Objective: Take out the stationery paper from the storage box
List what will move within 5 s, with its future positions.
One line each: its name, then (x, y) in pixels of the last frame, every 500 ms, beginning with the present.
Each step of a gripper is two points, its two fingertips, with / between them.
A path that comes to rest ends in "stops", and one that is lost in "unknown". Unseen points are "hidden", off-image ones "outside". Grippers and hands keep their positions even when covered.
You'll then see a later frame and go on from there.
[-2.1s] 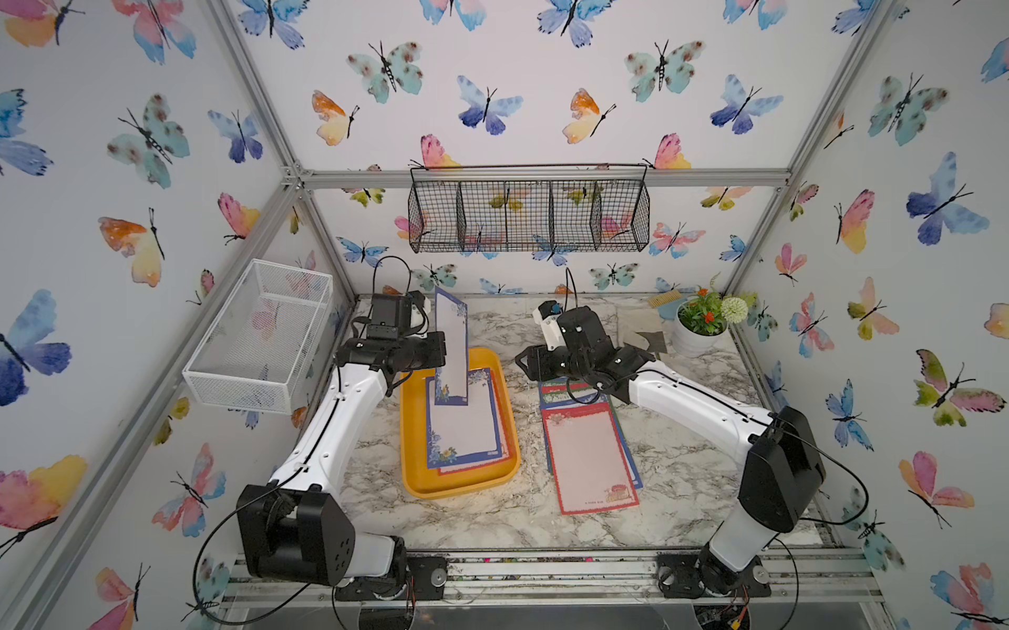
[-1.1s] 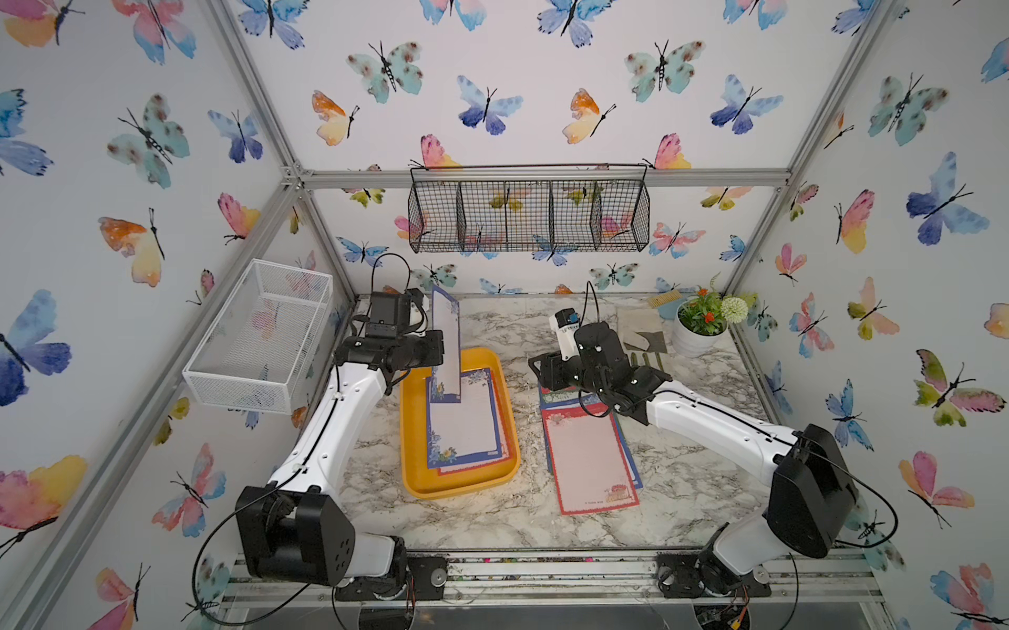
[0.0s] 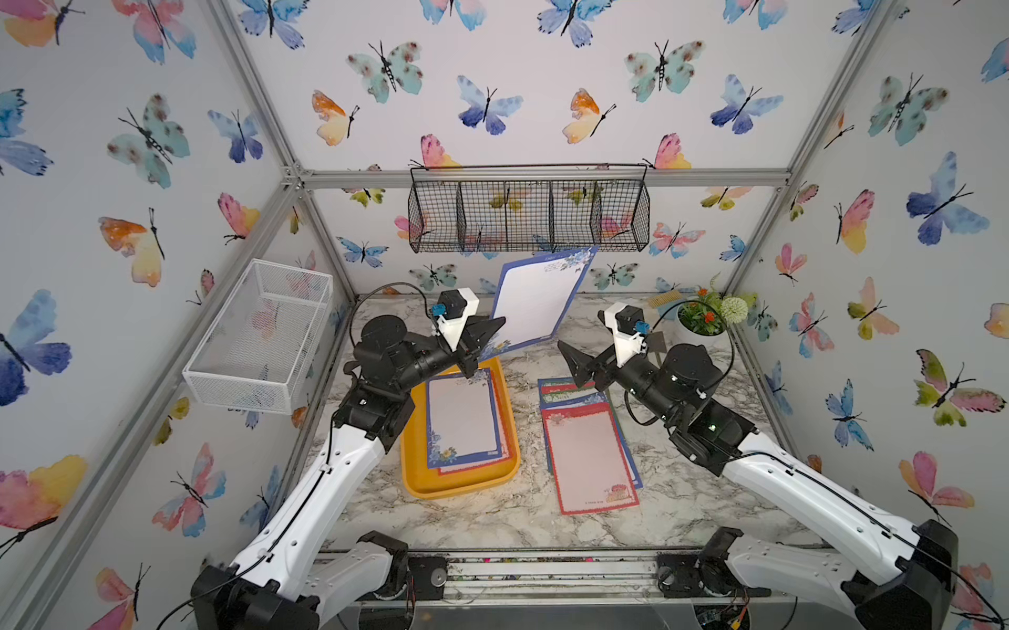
blue-bordered stationery sheet: (536, 301) (545, 316) (546, 319) (546, 321) (549, 323) (553, 326) (568, 343) (576, 402) (577, 432) (579, 451) (584, 456)
robot's left gripper: (502, 317)/(503, 318) (505, 326)/(505, 327) (501, 325)/(501, 325) (503, 326)/(503, 326) (503, 322)/(504, 327) (496, 310)/(507, 333) (480, 304)/(497, 330) stops
robot's right gripper: (566, 345)/(603, 317) (568, 355)/(601, 316) (563, 354)/(583, 320) (564, 339)/(570, 326) (567, 335)/(568, 333) (573, 340)/(573, 339) (588, 343)/(588, 343) (578, 401)/(578, 401) (582, 432)/(582, 432) (575, 436)/(576, 436) (587, 438)/(587, 438)

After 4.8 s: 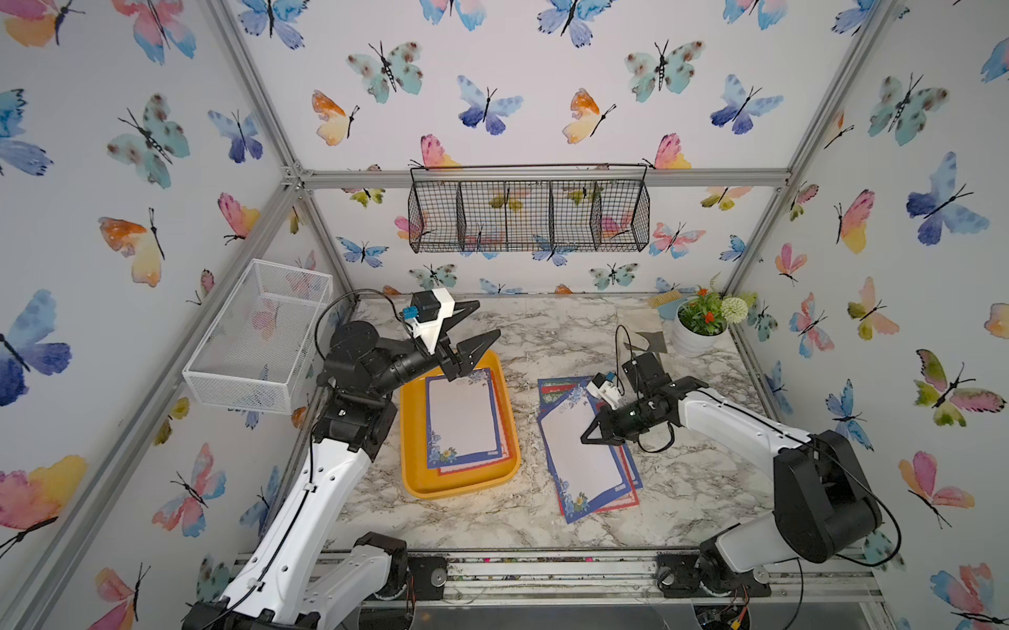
robot's left gripper: (477, 303)/(497, 328) (477, 302)/(497, 328) (477, 301)/(497, 328) (476, 301)/(497, 328) (474, 299)/(497, 327) (475, 298)/(500, 326) (472, 295)/(499, 317) (450, 338)/(479, 346) (430, 364)/(459, 365) (433, 373)/(459, 373) (435, 383)/(460, 383)
robot's right gripper: (581, 439)/(582, 439) (591, 441)/(591, 441) (595, 444)/(597, 445) (600, 446)/(622, 447) (613, 421)/(640, 420) (617, 387)/(644, 387) (613, 370)/(638, 372) (595, 348)/(617, 349) (534, 362)/(556, 358) stops

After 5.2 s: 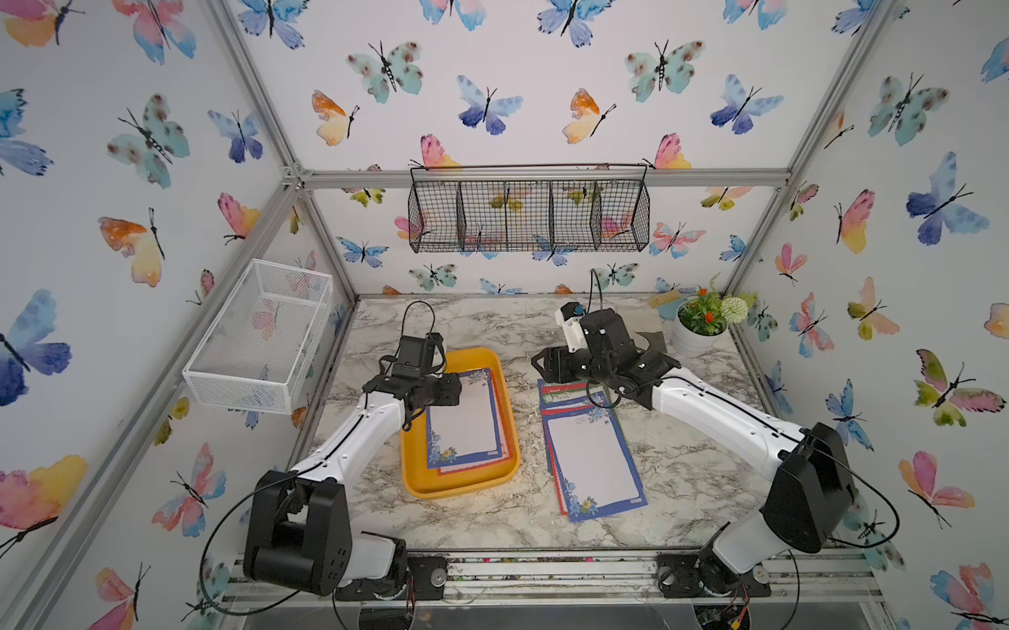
robot's left gripper: (438, 387)/(461, 388) (435, 402)/(457, 401) (422, 409)/(447, 405) (425, 415)/(449, 411) (433, 414)/(449, 411) (428, 415)/(449, 409) (434, 413)/(450, 409) (430, 415)/(450, 410) (436, 411)/(449, 408) (447, 403)/(456, 400) (461, 396)/(475, 393)
robot's right gripper: (532, 360)/(555, 356) (529, 372)/(551, 368) (530, 374)/(551, 370) (525, 381)/(546, 376) (522, 383)/(542, 378) (513, 394)/(532, 390) (512, 394)/(531, 390) (508, 394)/(527, 390) (506, 397)/(525, 393) (502, 402)/(520, 398) (499, 405)/(516, 402)

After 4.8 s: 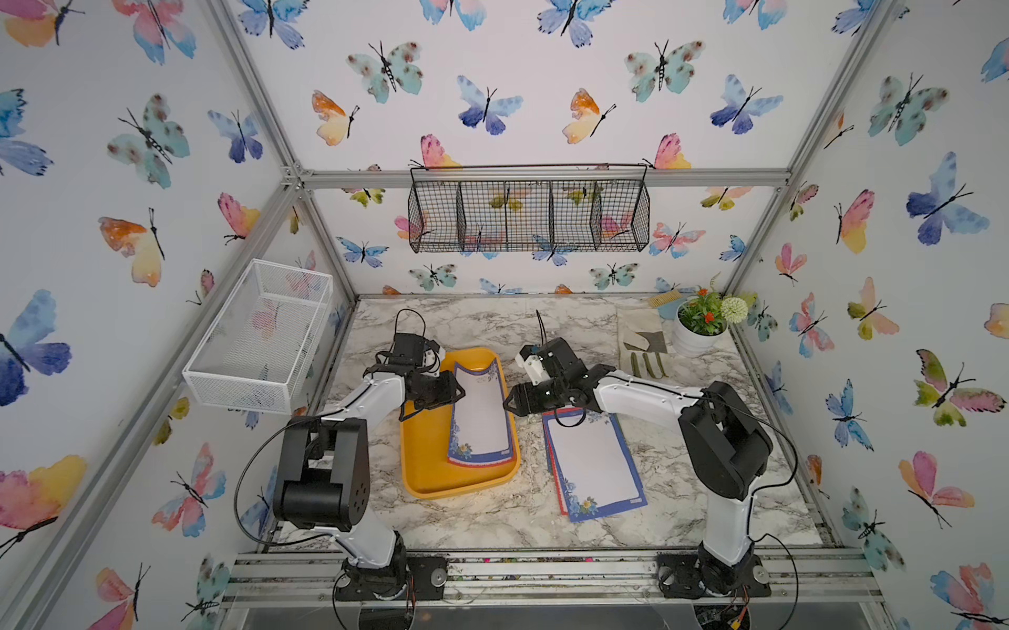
blue-bordered stationery sheet: (479, 414) (487, 417) (487, 421) (476, 423) (466, 426) (464, 427) (464, 427) (465, 424) (468, 421) (473, 421) (474, 415)
robot's left gripper: (454, 397)/(465, 393) (468, 400)/(483, 396) (464, 405)/(483, 402) (446, 406)/(472, 403) (422, 414)/(451, 410) (422, 417)/(449, 413) (426, 415)/(447, 412) (431, 409)/(450, 405) (442, 401)/(456, 397) (448, 405)/(457, 400) (454, 403)/(454, 403)

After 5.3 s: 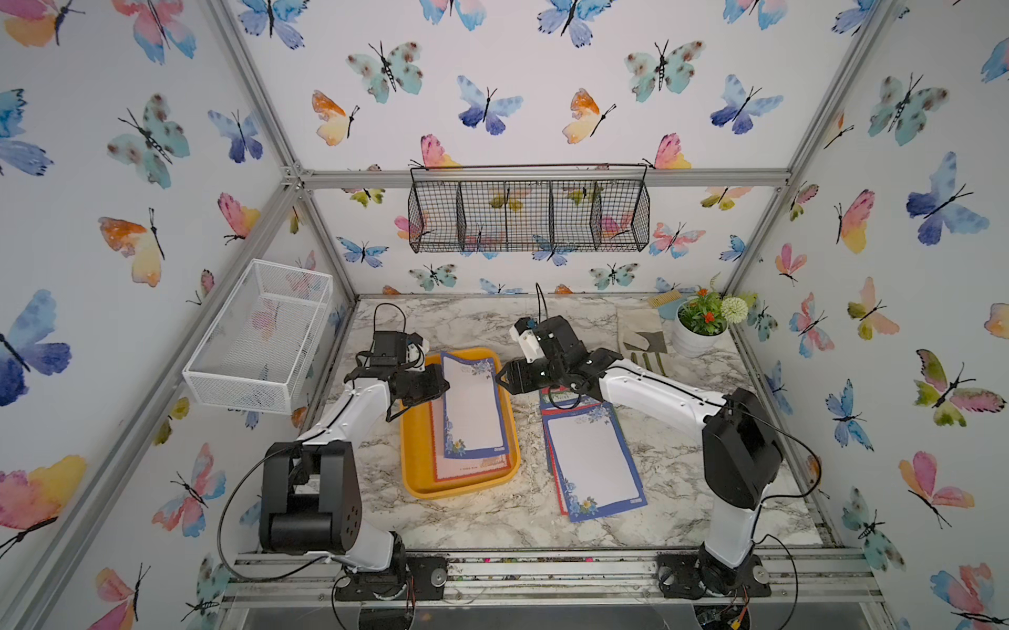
blue-bordered stationery sheet: (471, 406) (476, 329) (497, 326) (517, 322) (538, 318) (538, 318) (546, 345) (573, 417) (588, 451) (595, 461) (598, 467)
robot's left gripper: (448, 386)/(448, 385) (467, 315)/(468, 315) (504, 298)/(504, 299) (493, 303)/(493, 303) (491, 308)/(491, 308) (490, 305)/(492, 310) (479, 290)/(495, 311) stops
robot's right gripper: (494, 377)/(511, 372) (521, 330)/(549, 316) (562, 319)/(596, 291) (574, 322)/(597, 285) (568, 332)/(572, 308) (566, 323)/(566, 323) (569, 351)/(569, 350) (581, 412)/(582, 412) (597, 439)/(597, 439) (603, 444)/(604, 445) (606, 446)/(611, 447)

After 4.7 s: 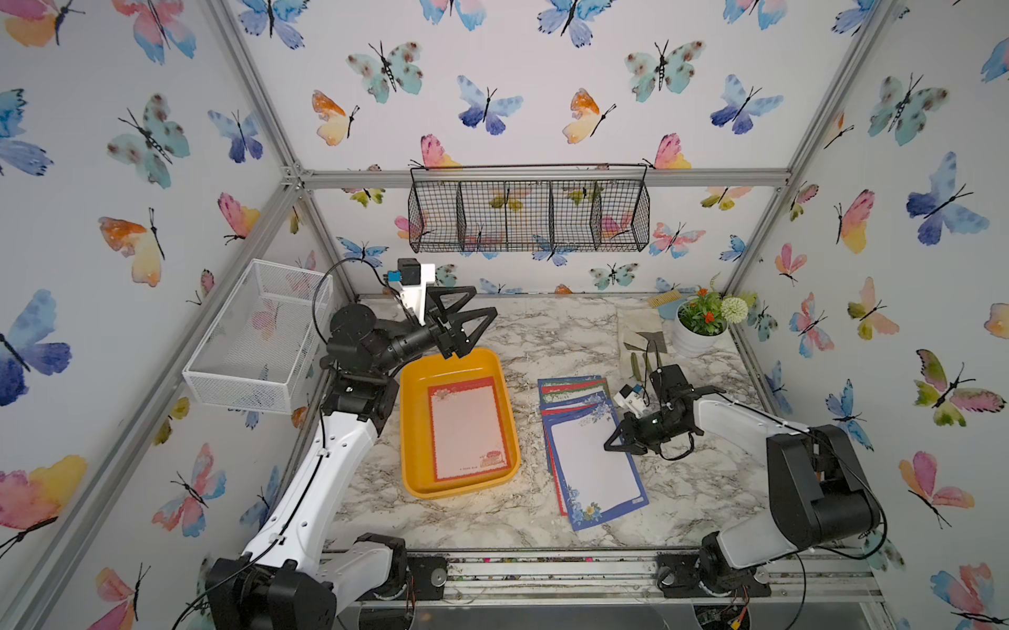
robot's left gripper: (474, 288)/(493, 308) (474, 288)/(493, 308) (471, 287)/(492, 305) (455, 300)/(482, 310) (432, 346)/(463, 347) (419, 402)/(451, 397) (424, 418)/(444, 413) (425, 428)/(445, 424) (427, 427)/(445, 422) (432, 428)/(447, 423) (440, 424)/(453, 420)
robot's right gripper: (604, 446)/(606, 446) (608, 445)/(617, 448) (622, 431)/(641, 434) (627, 393)/(646, 396) (598, 367)/(617, 368) (531, 389)/(547, 384) (511, 407)/(527, 402) (508, 406)/(524, 402) (502, 412)/(515, 409) stops

